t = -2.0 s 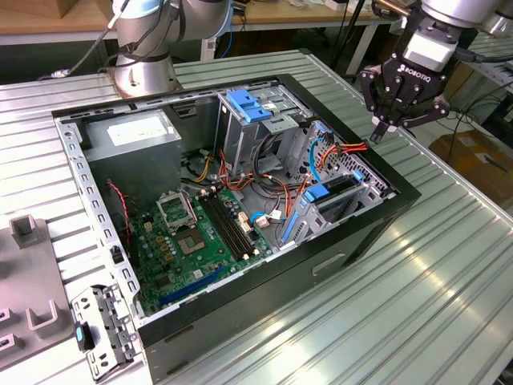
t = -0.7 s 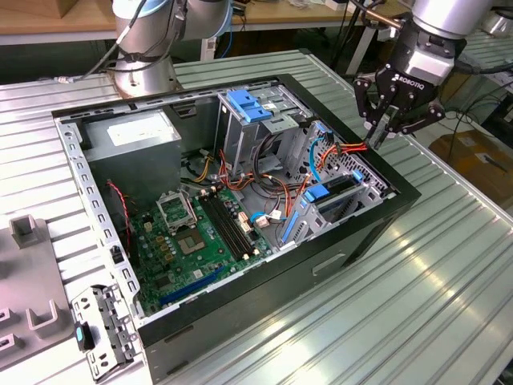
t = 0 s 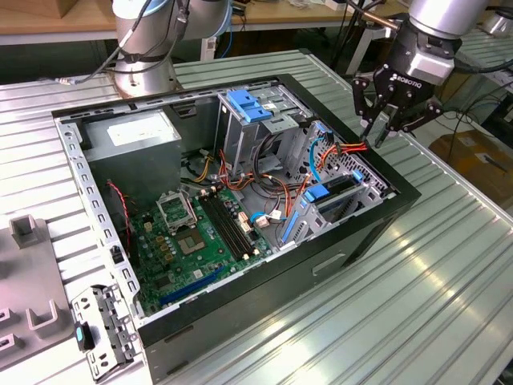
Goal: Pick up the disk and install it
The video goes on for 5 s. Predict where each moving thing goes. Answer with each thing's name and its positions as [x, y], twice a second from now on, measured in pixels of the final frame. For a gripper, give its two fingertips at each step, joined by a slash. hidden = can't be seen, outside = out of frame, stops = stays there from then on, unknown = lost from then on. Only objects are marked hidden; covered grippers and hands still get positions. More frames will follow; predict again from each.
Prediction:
gripper: [364, 137]/[378, 142] [364, 138]/[377, 142] [364, 138]/[377, 142] [364, 139]/[377, 143] [362, 141]/[376, 144] [367, 142]/[372, 143] [368, 141]/[372, 142] [365, 142]/[369, 143] [363, 143]/[367, 144] stops

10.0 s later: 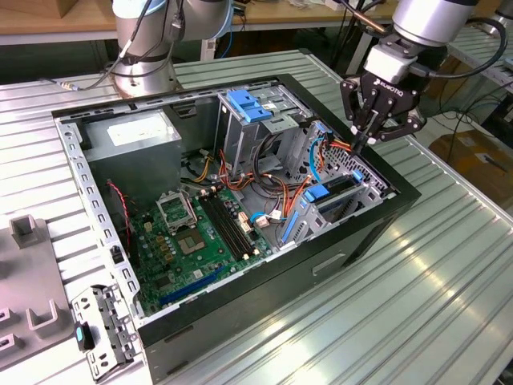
red and orange power cable: [337, 147] [336, 148] [335, 148] [335, 148] [335, 148] [335, 149] [334, 150] [333, 151] [332, 152] stops
gripper: [356, 146]/[360, 149] [352, 148]/[355, 150] [351, 148]/[355, 151] [351, 148]/[355, 151] [351, 148]/[355, 151] [351, 148]/[355, 151] [352, 150]/[355, 153] [349, 153]/[353, 155] stops

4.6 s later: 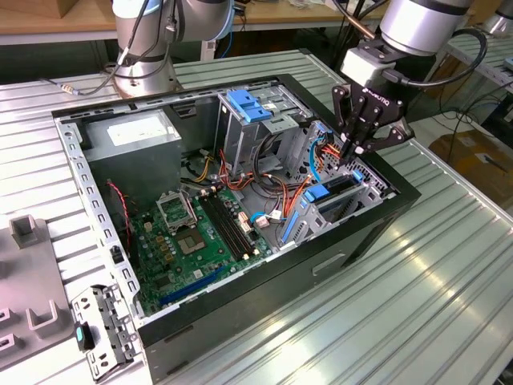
red and orange power cable: [330, 153] [329, 154] [328, 155] [328, 157] [328, 158] [329, 160] [329, 161] stops
gripper: [346, 155]/[349, 158] [346, 155]/[349, 158] [343, 157]/[346, 159] [343, 160]/[346, 163] [344, 163]/[347, 165] [345, 164]/[347, 167] [347, 168]/[350, 171] stops

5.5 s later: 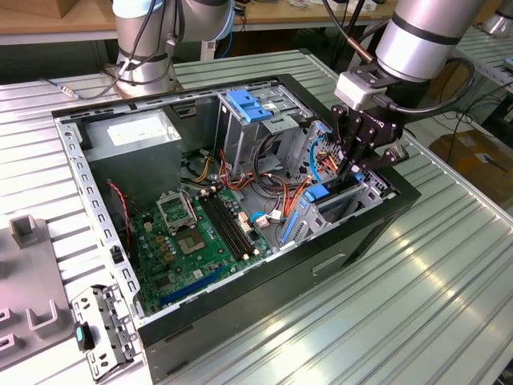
gripper: [344, 172]/[347, 175] [343, 172]/[347, 175] [344, 167]/[350, 173] [345, 165]/[351, 171] [348, 168]/[348, 168] [348, 168]/[348, 168] [348, 168]/[348, 168] [347, 169]/[347, 169] [342, 171]/[342, 171] [339, 171]/[339, 172] [345, 159]/[345, 160]

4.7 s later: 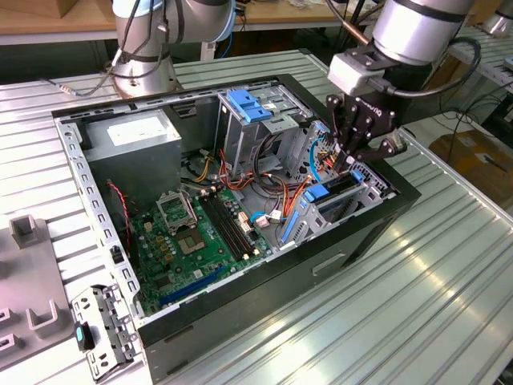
gripper: [341, 167]/[341, 167] [347, 156]/[347, 156] [349, 151]/[349, 152] [350, 150]/[350, 150] [347, 147]/[347, 147] [344, 146]/[344, 146] [339, 138]/[339, 139] [332, 131]/[332, 131] [327, 129]/[327, 129] stops

